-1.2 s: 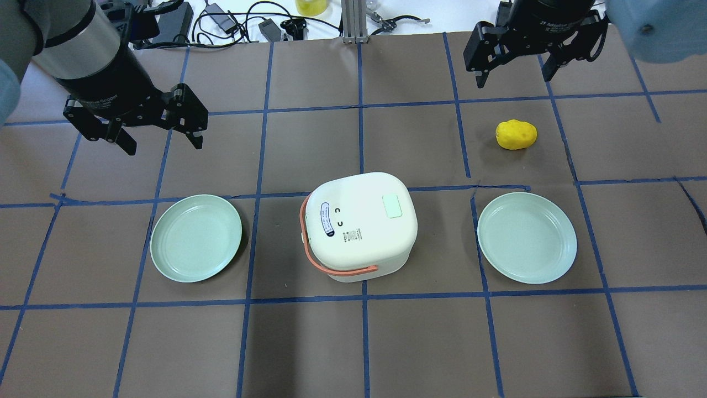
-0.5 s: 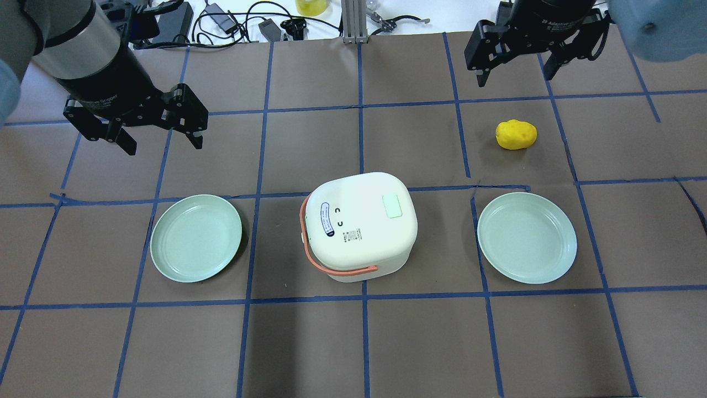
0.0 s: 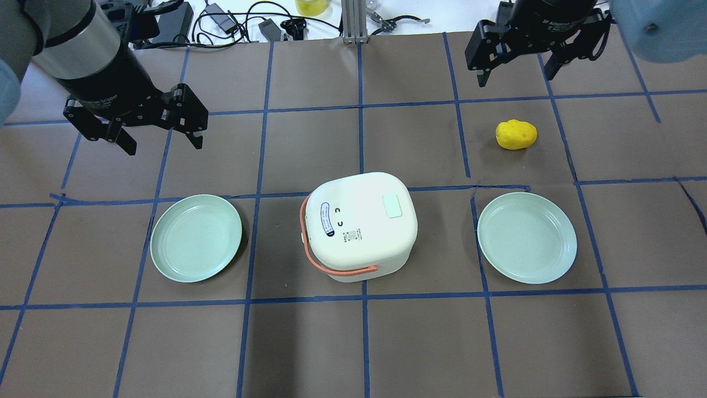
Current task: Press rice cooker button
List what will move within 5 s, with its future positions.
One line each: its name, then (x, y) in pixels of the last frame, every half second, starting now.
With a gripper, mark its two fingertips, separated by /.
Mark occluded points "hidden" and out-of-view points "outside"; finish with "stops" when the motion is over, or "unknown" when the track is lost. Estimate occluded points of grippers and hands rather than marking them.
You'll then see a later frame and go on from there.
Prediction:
white rice cooker lid: (361, 220) (361, 220) (361, 220) (361, 220) (361, 220) (361, 220) (361, 220) (361, 220) (361, 218) (350, 213) (308, 206)
robot's right gripper: (484, 80)/(545, 74) (483, 81)/(545, 75) (455, 110)/(511, 104) (423, 172)/(435, 171) (408, 197)/(408, 197) (393, 210)/(393, 210) (391, 207)/(391, 207) (393, 209)/(393, 209) (393, 199)/(399, 198) (394, 153)/(444, 149) (449, 91)/(507, 85)

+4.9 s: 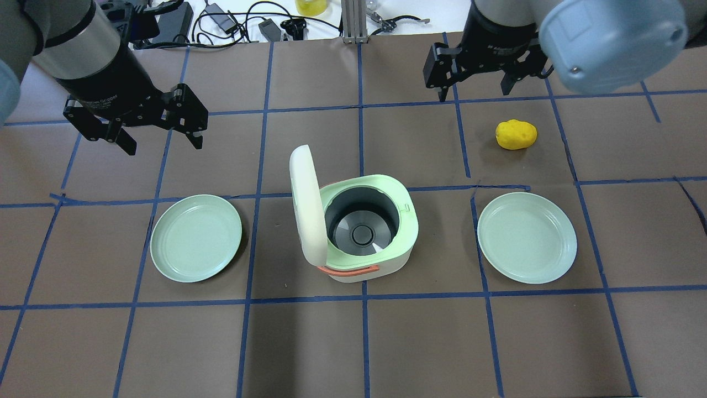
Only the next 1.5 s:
robot's right gripper: (442, 97)/(500, 91) (484, 60)/(545, 57) (489, 58)/(550, 55) (489, 57)/(550, 54)

